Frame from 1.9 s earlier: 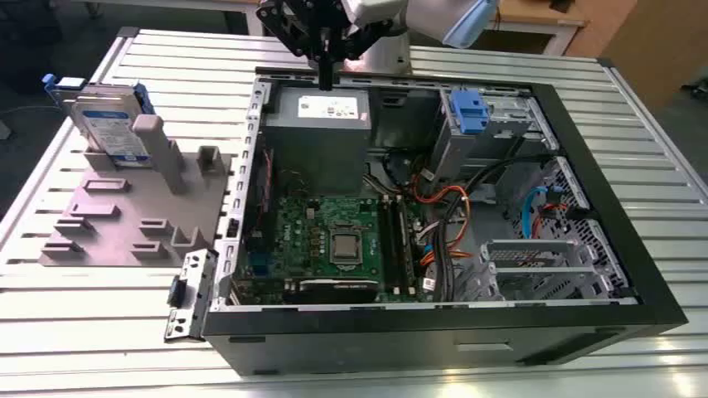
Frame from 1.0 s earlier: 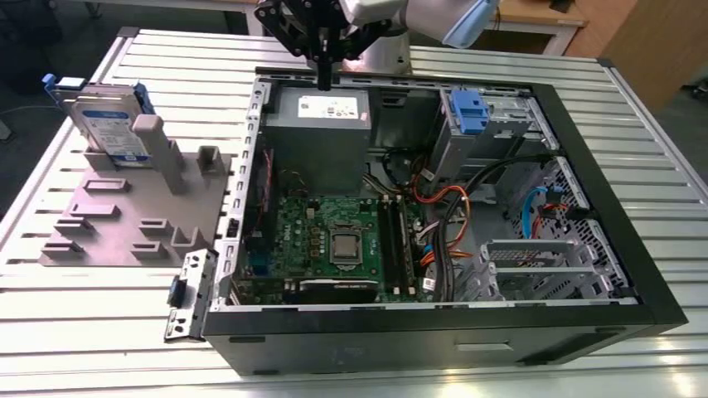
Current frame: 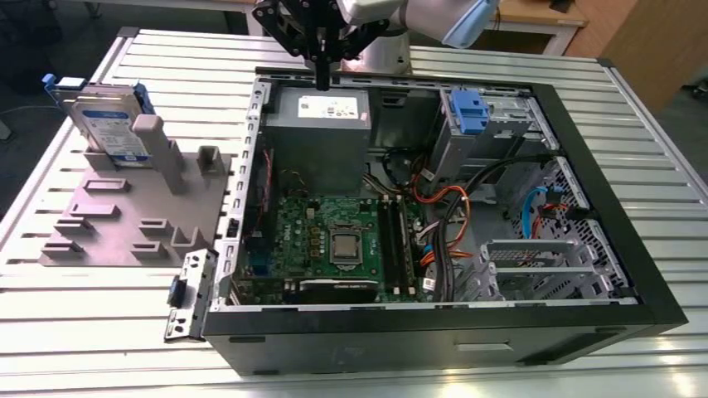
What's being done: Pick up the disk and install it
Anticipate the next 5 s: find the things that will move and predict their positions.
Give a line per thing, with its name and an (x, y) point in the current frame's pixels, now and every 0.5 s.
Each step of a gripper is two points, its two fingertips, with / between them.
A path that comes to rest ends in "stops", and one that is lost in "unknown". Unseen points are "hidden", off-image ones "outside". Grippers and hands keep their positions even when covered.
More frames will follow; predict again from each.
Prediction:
gripper: (328, 87)/(328, 87) (327, 87)/(326, 87) (326, 87)/(326, 87) (325, 87)/(324, 87) (322, 87)/(321, 87) (318, 87)/(318, 87) stops

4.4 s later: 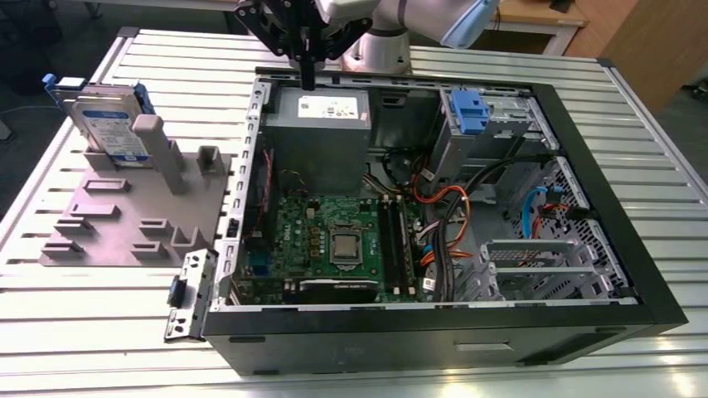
gripper: (314, 87)/(314, 87) (313, 87)/(313, 87) (312, 87)/(312, 87) (311, 87)/(310, 87) (309, 87)/(308, 87) (308, 87)/(308, 87) (306, 87)/(305, 87) (304, 87)/(303, 86) stops

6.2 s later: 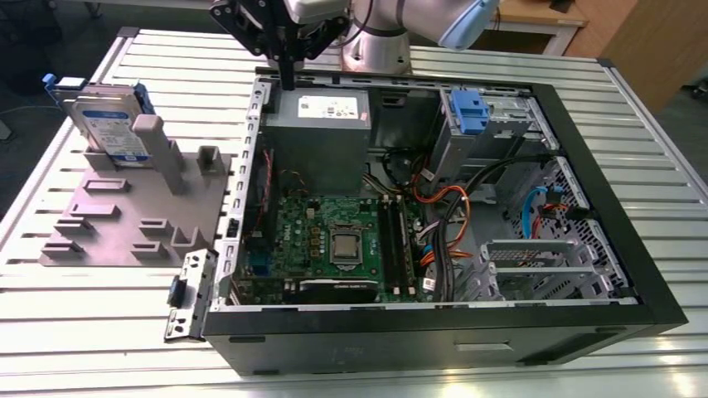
gripper: (295, 87)/(294, 87) (293, 87)/(293, 87) (292, 87)/(291, 87) (290, 87)/(290, 87) (288, 87)/(288, 87) (287, 87)/(286, 87) (285, 87)/(284, 87) (282, 87)/(282, 87) (278, 87)/(277, 87) stops

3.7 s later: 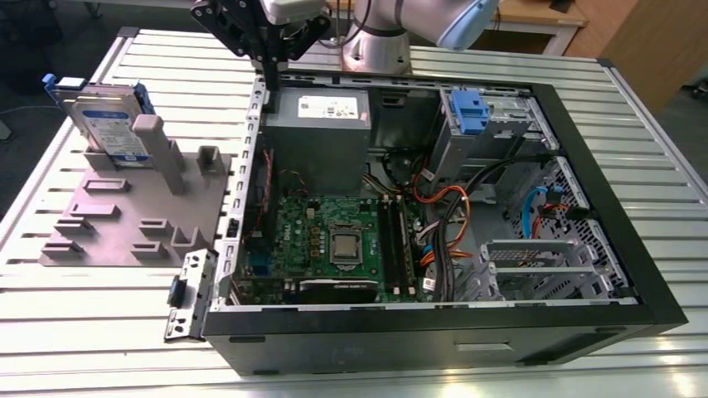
gripper: (280, 87)/(280, 87) (277, 87)/(276, 87) (275, 87)/(275, 87) (275, 87)/(274, 87) (273, 87)/(273, 87) (273, 87)/(273, 87) (272, 87)/(272, 87) (271, 87)/(271, 87) stops

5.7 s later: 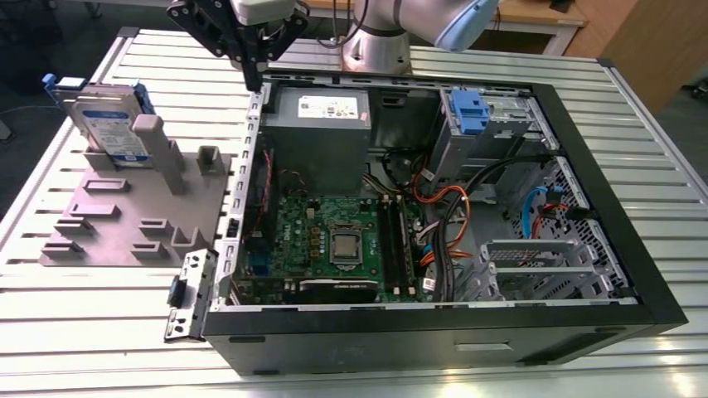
gripper: (262, 88)/(261, 88) (258, 88)/(258, 88) (258, 88)/(257, 88) (257, 88)/(256, 88) (254, 88)/(253, 88) (251, 88)/(251, 88) stops

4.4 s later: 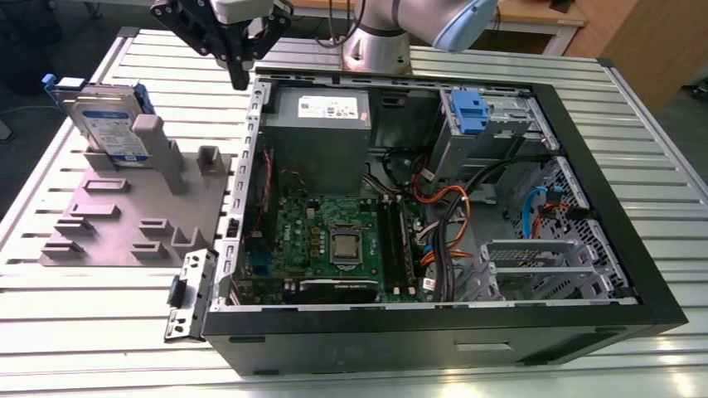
gripper: (248, 86)/(248, 86) (248, 86)/(247, 86) (246, 86)/(246, 86) (246, 86)/(245, 86) (245, 86)/(244, 86) (244, 86)/(243, 86) (240, 87)/(240, 87) (239, 87)/(239, 87) (236, 87)/(236, 87) stops

